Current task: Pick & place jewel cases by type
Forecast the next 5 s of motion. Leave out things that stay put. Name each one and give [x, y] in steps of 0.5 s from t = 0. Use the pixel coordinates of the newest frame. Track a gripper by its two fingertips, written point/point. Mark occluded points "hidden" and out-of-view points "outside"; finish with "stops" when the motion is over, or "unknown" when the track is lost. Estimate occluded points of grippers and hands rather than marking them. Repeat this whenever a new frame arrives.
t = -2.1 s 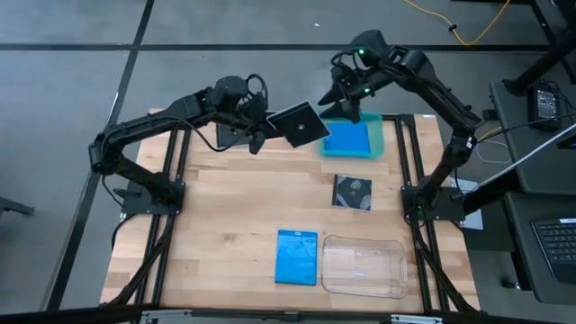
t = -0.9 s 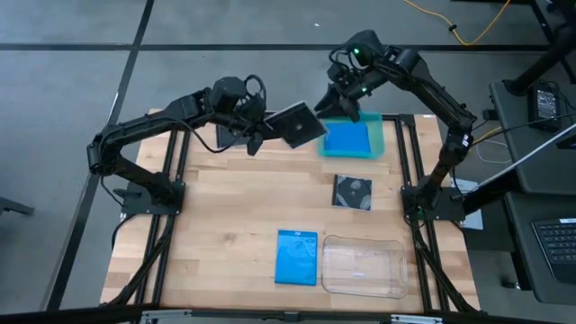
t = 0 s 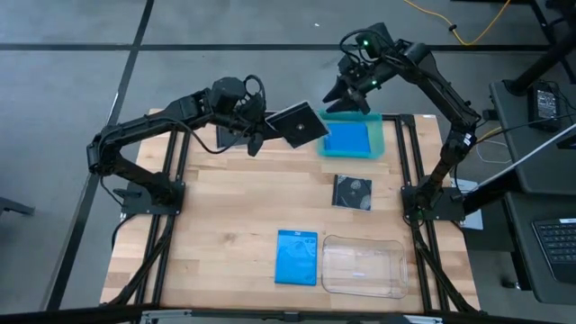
black CD jewel case: [298, 124] [300, 118] [303, 116] [311, 106] [329, 150] [353, 223] [355, 260] [356, 265] stops
robot's left gripper: [282, 134]/[282, 135] [284, 129]/[284, 130] [286, 125]/[286, 127] [272, 135]/[272, 139] [249, 112]/[250, 118] [247, 106]/[249, 112] [246, 111]/[247, 117] [246, 111]/[247, 118] [246, 111]/[247, 117] [248, 167]/[246, 171] [266, 220]/[266, 220]
robot's right gripper: [327, 113]/[323, 103] [317, 116]/[312, 104] [312, 111]/[312, 110] [320, 107]/[320, 106] [341, 141]/[341, 140] [360, 222]/[360, 221] [357, 256]/[357, 255] [356, 260]/[357, 258] [375, 243]/[380, 233] [326, 197]/[329, 187] [319, 177]/[320, 177]

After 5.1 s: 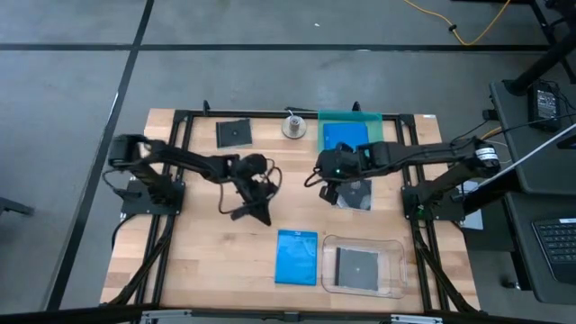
blue Blu-ray case: [296, 257] [296, 257] [298, 224] [296, 203] [292, 203] [292, 203] [292, 199] [292, 184] [291, 170] [286, 162] [281, 153]
robot's left gripper: [270, 225]/[270, 225] [288, 240]/[288, 240] [288, 203]/[288, 203] [286, 185]/[286, 185] [268, 181]/[268, 181] [263, 198]/[271, 200] [280, 201]/[287, 201] [291, 195]/[296, 195] [283, 168]/[283, 169] [269, 161]/[269, 162] [267, 153]/[267, 154]
robot's right gripper: [320, 175]/[320, 174] [319, 175]/[319, 174] [320, 180]/[320, 180] [330, 188]/[330, 188] [320, 196]/[320, 195] [314, 202]/[314, 202] [312, 200]/[312, 200] [313, 199]/[313, 199] [324, 167]/[324, 167] [320, 133]/[319, 121] [287, 143]/[285, 130]

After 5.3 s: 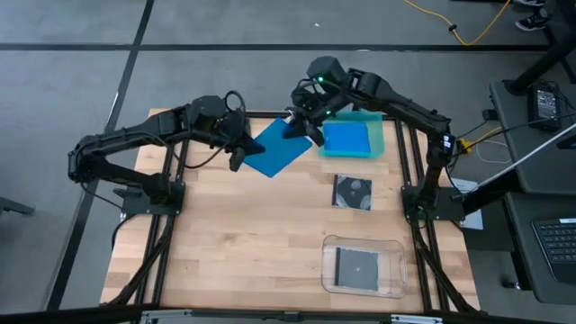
blue Blu-ray case: [277, 148] [293, 149] [313, 151] [300, 145] [292, 122] [285, 99] [279, 100] [277, 123] [274, 138] [278, 121] [292, 134]
robot's left gripper: [264, 148]/[264, 149] [257, 145]/[256, 151] [244, 128]/[246, 136] [245, 137]/[247, 144] [238, 140]/[239, 148] [223, 129]/[226, 137] stops
robot's right gripper: [283, 138]/[283, 136] [303, 132]/[302, 130] [319, 141]/[319, 139] [304, 128]/[304, 127] [299, 104]/[300, 104] [298, 91]/[298, 88] [303, 97]/[303, 92] [302, 128]/[301, 124] [303, 149]/[302, 146] [303, 119]/[304, 114] [310, 125]/[311, 124]

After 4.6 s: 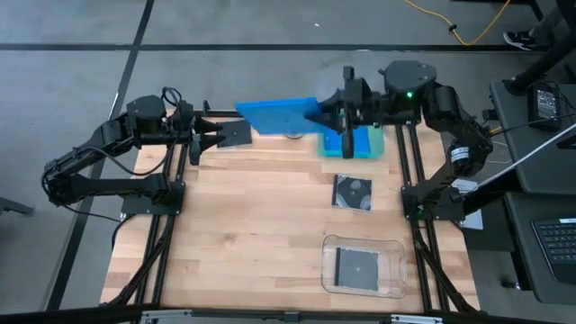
blue Blu-ray case: [282, 116] [294, 139] [329, 124] [369, 97] [358, 114] [347, 131] stops
robot's left gripper: [223, 128]/[226, 138] [223, 130]/[226, 140] [223, 132]/[225, 142] [221, 128]/[225, 137] [217, 118]/[222, 126] [214, 114]/[221, 121] [216, 116]/[222, 123] [213, 126]/[219, 134] [222, 129]/[228, 138] [249, 151]/[255, 154] [272, 169]/[277, 170]
robot's right gripper: [305, 116]/[305, 111] [311, 126]/[312, 125] [336, 115]/[338, 114] [377, 88]/[379, 88] [361, 106]/[363, 107] [357, 117]/[360, 119] [372, 106]/[380, 106] [376, 164]/[379, 163] [381, 196]/[381, 196] [375, 197]/[375, 197] [375, 196]/[375, 196]

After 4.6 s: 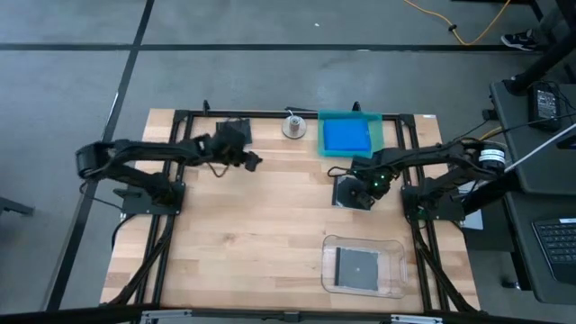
black CD jewel case: [352, 193] [346, 191] [321, 185] [213, 167] [221, 168] [219, 167] [219, 167] [227, 173] [256, 192] stops
robot's left gripper: [256, 157]/[262, 160] [273, 171]/[279, 172] [276, 171]/[282, 172] [270, 176]/[276, 177] [258, 156]/[264, 160] [215, 151]/[215, 151] [202, 151]/[202, 151] [213, 166]/[213, 166] [238, 171]/[238, 171] [236, 174]/[237, 174] [231, 181]/[236, 184]
robot's right gripper: [375, 196]/[375, 196] [375, 197]/[375, 197] [353, 195]/[353, 195] [303, 181]/[303, 181] [303, 184]/[303, 184] [298, 179]/[298, 179] [298, 181]/[298, 180] [298, 180]/[298, 180] [299, 174]/[299, 174] [297, 186]/[297, 186] [295, 204]/[295, 204]

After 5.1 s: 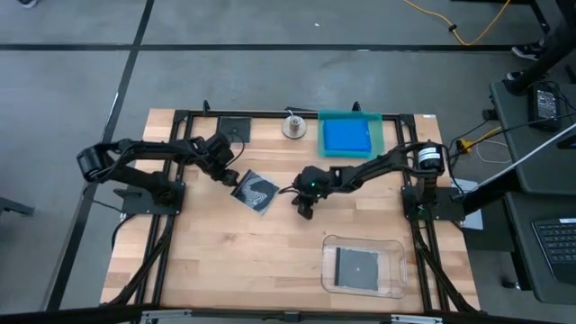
black CD jewel case: [256, 192] [259, 195] [270, 203] [274, 205] [274, 204] [275, 198] [270, 194] [275, 183] [275, 174] [272, 155] [267, 128]
robot's left gripper: [232, 182]/[238, 185] [242, 191]/[248, 193] [253, 203]/[259, 204] [253, 205]/[259, 206] [258, 199]/[263, 200] [262, 191]/[266, 191] [269, 192]/[273, 194] [265, 188]/[268, 189] [266, 184]/[267, 184] [260, 158]/[261, 158] [252, 133]/[252, 134]
robot's right gripper: [293, 205]/[293, 205] [293, 205]/[293, 205] [293, 206]/[293, 205] [294, 206]/[294, 206] [295, 206]/[295, 206] [295, 204]/[295, 204] [294, 202]/[294, 202] [294, 203]/[294, 203] [294, 204]/[294, 204] [302, 193]/[302, 193] [316, 145]/[316, 145]

